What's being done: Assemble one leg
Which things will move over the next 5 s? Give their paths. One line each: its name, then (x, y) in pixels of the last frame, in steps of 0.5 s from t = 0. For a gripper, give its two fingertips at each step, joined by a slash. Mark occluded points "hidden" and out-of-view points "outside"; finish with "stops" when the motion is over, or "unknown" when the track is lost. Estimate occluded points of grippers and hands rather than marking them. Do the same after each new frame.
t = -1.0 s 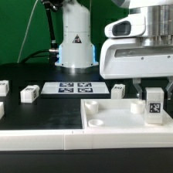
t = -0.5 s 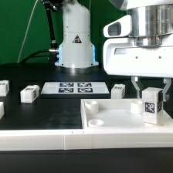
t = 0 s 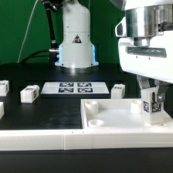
white table leg with marker tags: (153, 107) (153, 107) (155, 107) (155, 107) (155, 107) (152, 107) (149, 107) (153, 108) stops
white square tabletop: (125, 115) (125, 115) (125, 115) (125, 115) (125, 115) (123, 115) (121, 115) (125, 115) stops
gripper: (149, 97)/(157, 101) (151, 97)/(156, 102) (141, 96)/(160, 104) (137, 97)/(170, 101) (136, 100)/(171, 99) (133, 103)/(165, 102) (141, 102)/(157, 103) (145, 102)/(158, 105) (149, 101)/(152, 105) (151, 101)/(151, 106) (143, 98)/(157, 107)

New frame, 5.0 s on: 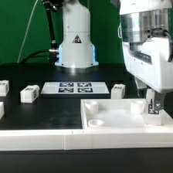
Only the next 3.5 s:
gripper: (143, 98)/(157, 107) (140, 100)/(170, 106) (136, 104)/(171, 106) (143, 105)/(161, 106) (143, 105)/(158, 107) (146, 104)/(155, 107) (150, 102)/(151, 107) (147, 102)/(145, 106)

